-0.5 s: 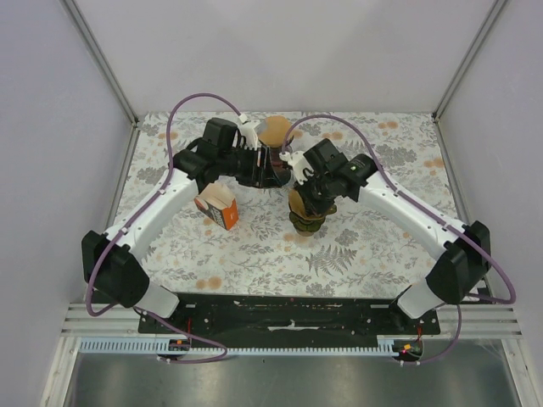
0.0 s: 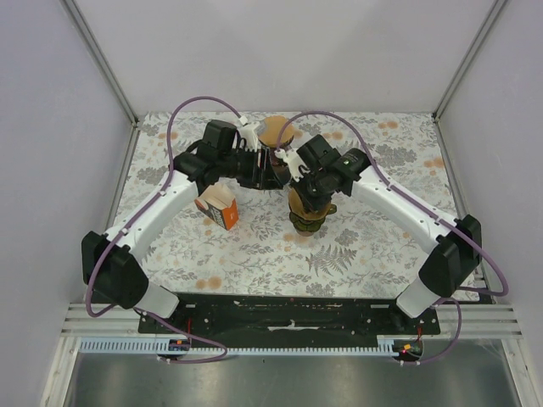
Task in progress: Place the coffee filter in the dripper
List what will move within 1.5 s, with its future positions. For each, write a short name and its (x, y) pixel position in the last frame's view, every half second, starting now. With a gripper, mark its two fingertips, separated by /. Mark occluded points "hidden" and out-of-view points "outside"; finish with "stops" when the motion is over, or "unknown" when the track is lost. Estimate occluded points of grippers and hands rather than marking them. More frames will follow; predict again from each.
robot's left gripper: (272, 185)/(282, 187) (271, 185)/(282, 187) (198, 139)/(226, 141) (144, 172)/(172, 166)
robot's right gripper: (306, 211)/(306, 211) (303, 201)/(315, 190) (362, 150)/(395, 142) (379, 170)/(408, 176)

